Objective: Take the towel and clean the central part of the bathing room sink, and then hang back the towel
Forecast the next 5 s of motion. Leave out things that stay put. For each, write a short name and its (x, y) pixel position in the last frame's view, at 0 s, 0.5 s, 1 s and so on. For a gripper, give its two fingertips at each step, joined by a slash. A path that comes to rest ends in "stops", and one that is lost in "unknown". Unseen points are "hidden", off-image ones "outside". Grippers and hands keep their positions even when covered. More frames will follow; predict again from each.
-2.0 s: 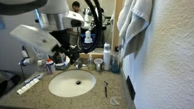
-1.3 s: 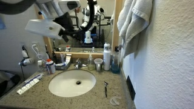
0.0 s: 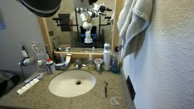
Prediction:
light grey towel: (134, 22) (134, 22) (135, 22) (135, 22) (134, 21) (132, 18) (120, 17) (98, 29) (91, 48) (85, 68) (79, 86)
gripper: outside outside outside outside outside outside outside outside (104, 17)/(102, 18) (96, 45)/(94, 45) (90, 68)/(88, 67)

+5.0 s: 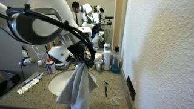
light grey towel: (79, 86) (81, 93) (83, 96) (79, 98) (70, 98) (62, 99) (59, 100) (63, 102) (70, 104) (67, 104) (59, 103)
gripper: (90, 68)/(88, 67) (93, 76)/(91, 75) (95, 81)/(94, 80) (88, 81)/(86, 81) (74, 86)/(73, 85) (52, 88)/(50, 87) (47, 93)/(46, 93) (61, 97)/(60, 97) (76, 101)/(75, 100) (73, 104)/(72, 103) (60, 98)/(59, 98)

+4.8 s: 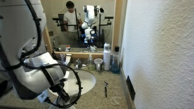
light grey towel: (64, 104) (53, 101) (48, 101) (48, 101) (53, 102) (59, 103) (67, 93) (75, 76) (78, 39) (78, 16) (97, 5)
gripper: (67, 101)/(66, 100) (52, 96)/(51, 96) (40, 95)/(39, 95) (41, 95)/(39, 95) (52, 95)/(51, 94) (64, 98)/(63, 97) (76, 85)/(75, 84) (82, 56)/(81, 56) (79, 17)/(78, 18) outside outside

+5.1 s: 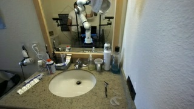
light grey towel: (100, 4) hidden hidden (132, 3) (133, 7) (133, 9) (133, 12) (133, 13) (132, 15) (131, 19) (127, 23)

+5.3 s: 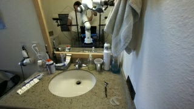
light grey towel: (124, 24) (119, 20) (126, 22) (124, 25) (123, 25) (121, 24) (120, 24) (123, 26) (122, 27) (126, 28) (130, 29)

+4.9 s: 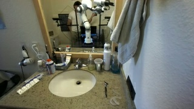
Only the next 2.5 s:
gripper: outside outside outside outside (91, 11)/(82, 15) (80, 21)/(70, 23)

